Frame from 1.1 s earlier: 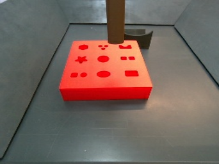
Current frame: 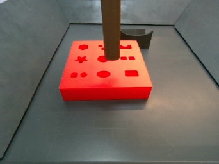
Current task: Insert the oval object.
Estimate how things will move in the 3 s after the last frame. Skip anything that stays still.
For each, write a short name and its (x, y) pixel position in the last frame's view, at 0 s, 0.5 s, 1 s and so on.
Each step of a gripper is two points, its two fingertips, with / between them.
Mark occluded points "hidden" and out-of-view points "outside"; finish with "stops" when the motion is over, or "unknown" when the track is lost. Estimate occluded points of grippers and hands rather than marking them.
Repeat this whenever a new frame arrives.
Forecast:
brown oval peg: (111, 28) (109, 35) (108, 43) (105, 43) (103, 43) (102, 46) (102, 49)
gripper: outside (118, 16)/(99, 16) (117, 26)/(99, 25) (112, 25)/(94, 25) (111, 26)/(93, 25) (111, 30)/(93, 29) (110, 39)/(94, 38)

